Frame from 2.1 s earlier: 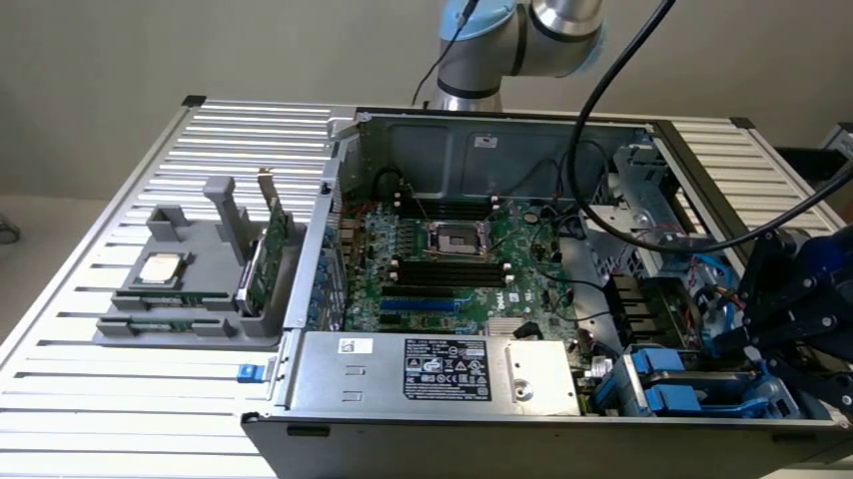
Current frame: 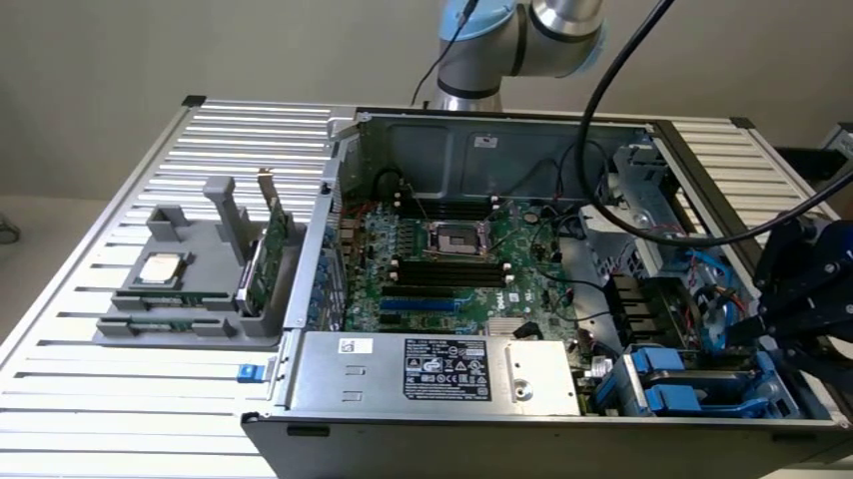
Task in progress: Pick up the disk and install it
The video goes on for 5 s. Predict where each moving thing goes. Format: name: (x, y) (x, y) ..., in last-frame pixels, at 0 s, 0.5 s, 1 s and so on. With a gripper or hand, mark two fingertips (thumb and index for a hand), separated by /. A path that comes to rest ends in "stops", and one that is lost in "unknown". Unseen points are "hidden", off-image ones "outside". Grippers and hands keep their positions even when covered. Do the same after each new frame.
gripper: (741, 336)/(741, 336) (739, 336)/(739, 335) (729, 335)/(729, 335) (717, 335)/(717, 335) (705, 335)/(705, 334) (695, 335)/(695, 334) (689, 335)/(688, 334) stops

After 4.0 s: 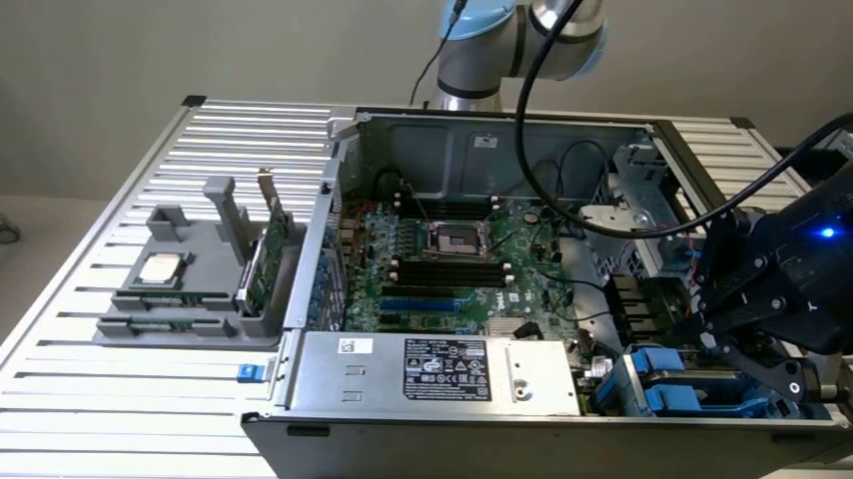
gripper: (687, 334)/(687, 333) (687, 334)/(687, 333) (687, 334)/(687, 333) (687, 333)/(687, 332) (690, 328)/(690, 328) (691, 326)/(691, 326) (693, 325)/(692, 325) (694, 325)/(694, 324) (694, 319)/(694, 319) (692, 312)/(692, 312) (690, 308)/(690, 307)

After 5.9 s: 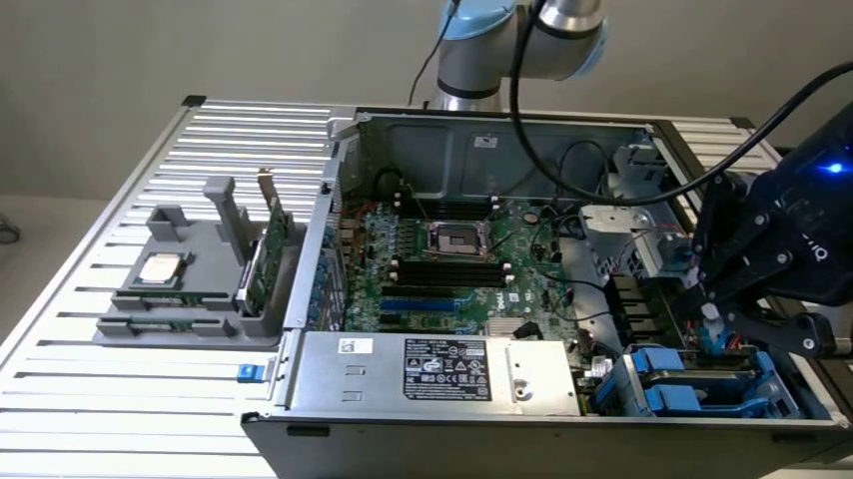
gripper: (686, 311)/(685, 310) (684, 313)/(683, 313) (682, 314)/(681, 314) (681, 316)/(680, 316) (680, 318)/(679, 318) (679, 321)/(679, 320) (679, 324)/(678, 323) (679, 327)/(679, 326) (685, 327)/(685, 326) (692, 325)/(692, 325) (699, 323)/(698, 323)

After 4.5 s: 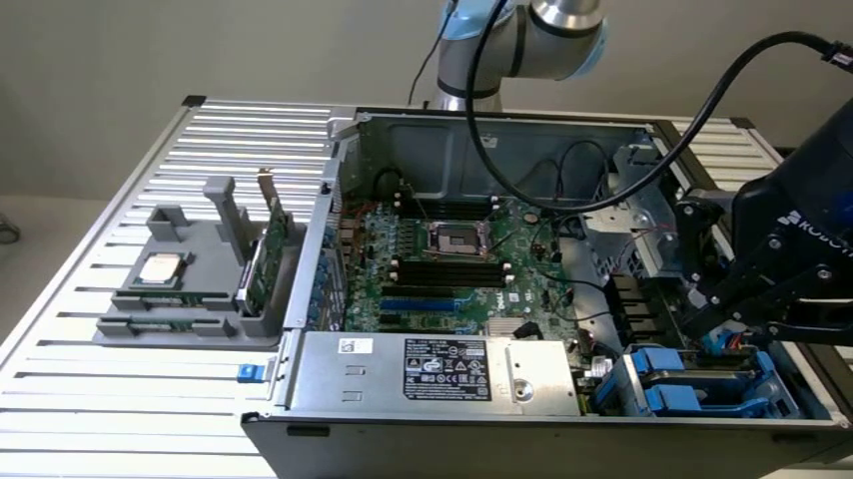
human hand on the left: outside outside outside outside outside outside outside (232, 103)/(235, 121) (233, 105)/(237, 123) (301, 71)/(297, 89) (369, 37)/(357, 55)
gripper: (692, 325)/(692, 325) (699, 323)/(698, 323) (705, 321)/(704, 321) (709, 321)/(708, 320) stops

